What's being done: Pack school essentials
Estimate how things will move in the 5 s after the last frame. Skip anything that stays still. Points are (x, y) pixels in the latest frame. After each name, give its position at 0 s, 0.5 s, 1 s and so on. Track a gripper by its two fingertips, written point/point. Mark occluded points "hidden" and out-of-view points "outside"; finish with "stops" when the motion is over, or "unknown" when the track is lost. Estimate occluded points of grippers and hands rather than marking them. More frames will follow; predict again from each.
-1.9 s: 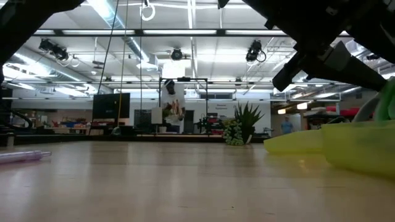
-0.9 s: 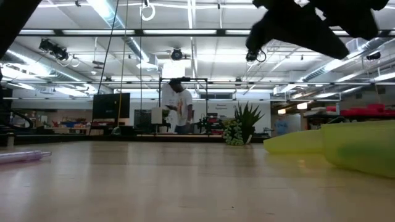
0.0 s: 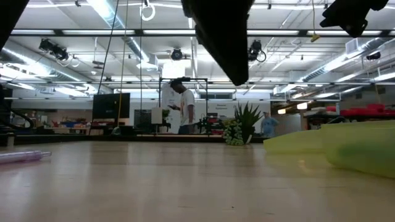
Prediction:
pink pen: (15, 157) (15, 157) (15, 157) (15, 157) (15, 157) (16, 157) (30, 151) (102, 119) (174, 87) (250, 70) (328, 61)
robot's left gripper: (241, 87)/(244, 84) (166, 81)/(163, 78) (73, 106)/(64, 104) outside outside outside outside (16, 150)/(18, 149) (163, 92)/(166, 89) (261, 69)/(263, 67) (331, 57)/(334, 54)
robot's right gripper: (323, 16)/(320, 25) (323, 17)/(320, 26) (323, 17)/(320, 26) (322, 16)/(320, 25) (322, 14)/(319, 23) (321, 11)/(318, 21) (321, 11)/(318, 20) (321, 11)/(318, 20) (323, 15)/(319, 24) (320, 5)/(317, 14) outside

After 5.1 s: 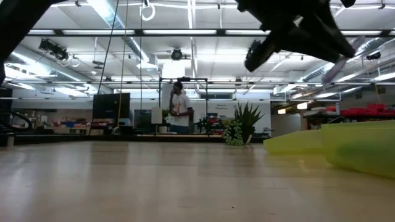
pink pen: (344, 60) (372, 83) (381, 106) hidden hidden hidden hidden hidden hidden hidden hidden
robot's left gripper: (345, 60)/(348, 58) (393, 85)/outside (377, 102)/outside (321, 65)/(332, 56) (237, 71)/(237, 67) (37, 93)/(23, 88) outside outside outside outside outside

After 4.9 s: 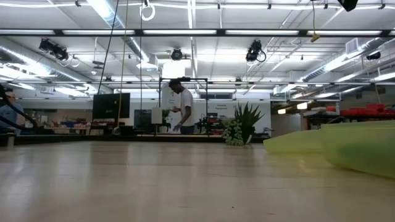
flat red stationery item: hidden hidden hidden hidden (136, 9) (241, 11) hidden hidden hidden hidden hidden
robot's left gripper: outside outside outside outside (135, 22)/(124, 22) (236, 16)/(232, 17) (350, 22)/(350, 25) outside outside outside (356, 73)/(370, 70)
robot's right gripper: outside outside/(307, 1) outside/(308, 1) (307, 0)/(307, 9) (316, 17)/(315, 27) (319, 14)/(318, 24) (319, 12)/(318, 22) (318, 4)/(316, 14) (319, 3)/(317, 12) (349, 21)/(344, 32) (378, 57)/(370, 68)

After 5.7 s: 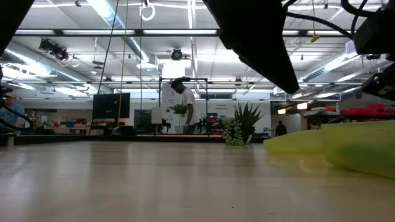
robot's left gripper: (295, 91)/(297, 91) (264, 94)/(264, 94) (253, 80)/(253, 80) (239, 77)/(239, 77) (218, 50)/(217, 50) (173, 38)/(173, 37) (152, 38)/(152, 38) (130, 49)/(130, 49) (111, 49)/(111, 49) (101, 58)/(101, 58) (106, 61)/(106, 61)
robot's right gripper: outside outside outside/(391, 88) (366, 40)/(359, 48) (344, 15)/(343, 16) (329, 20)/(329, 20) (306, 36)/(306, 36) (297, 47)/(297, 47) (294, 48)/(294, 48) (295, 45)/(295, 45) (294, 50)/(294, 51)

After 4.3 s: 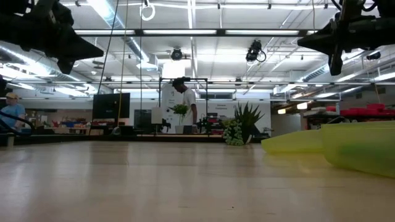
robot's left gripper: (104, 52)/(104, 52) (105, 64)/(105, 64) stops
robot's right gripper: (295, 43)/(295, 43) (295, 47)/(295, 47) (292, 64)/(292, 65) (294, 72)/(294, 72) (296, 60)/(296, 61) (297, 76)/(297, 76) (296, 85)/(296, 85) stops

